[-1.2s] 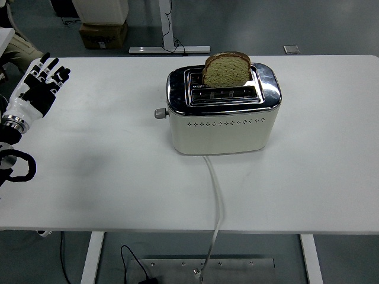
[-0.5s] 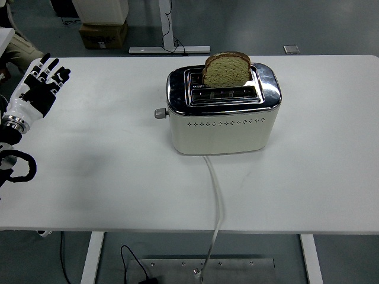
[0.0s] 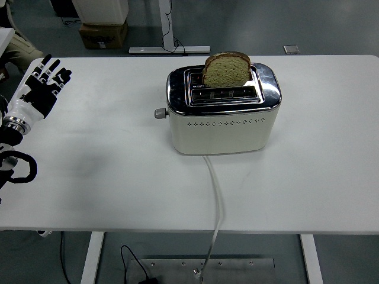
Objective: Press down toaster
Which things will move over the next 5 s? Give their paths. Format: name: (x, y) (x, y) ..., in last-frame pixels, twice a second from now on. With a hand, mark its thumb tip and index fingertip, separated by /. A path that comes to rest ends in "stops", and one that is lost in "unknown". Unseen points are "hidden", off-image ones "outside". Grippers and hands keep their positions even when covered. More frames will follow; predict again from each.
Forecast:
left robot hand: (70, 72)/(50, 56) (71, 70)/(51, 54) (76, 57)/(56, 38) (92, 50)/(76, 21) (118, 77)/(111, 32) (127, 123)/(139, 72) (122, 143)/(145, 93) (114, 152)/(140, 104) (121, 152)/(146, 106) (127, 153)/(151, 107) (130, 154)/(154, 109)

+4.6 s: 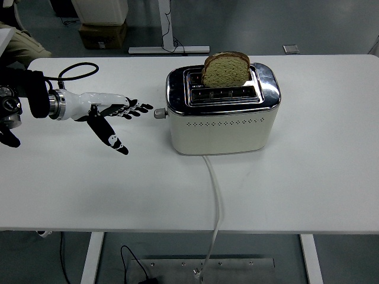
grey toaster lever: (160, 114) (160, 114) (161, 117) (162, 121) (163, 124) (162, 121) (160, 114) stops
slice of bread: (226, 72) (226, 73) (226, 76) (226, 82) (226, 85) (226, 81) (227, 74) stops
left robot hand: (127, 153)/(152, 108) (131, 154)/(155, 109) (135, 157)/(159, 113) (138, 162)/(162, 118) (138, 165)/(162, 122) (135, 170)/(158, 127) (122, 165)/(143, 121) (109, 125)/(129, 77) (110, 51)/(106, 11) (77, 6)/(62, 0) (62, 21)/(41, 0)

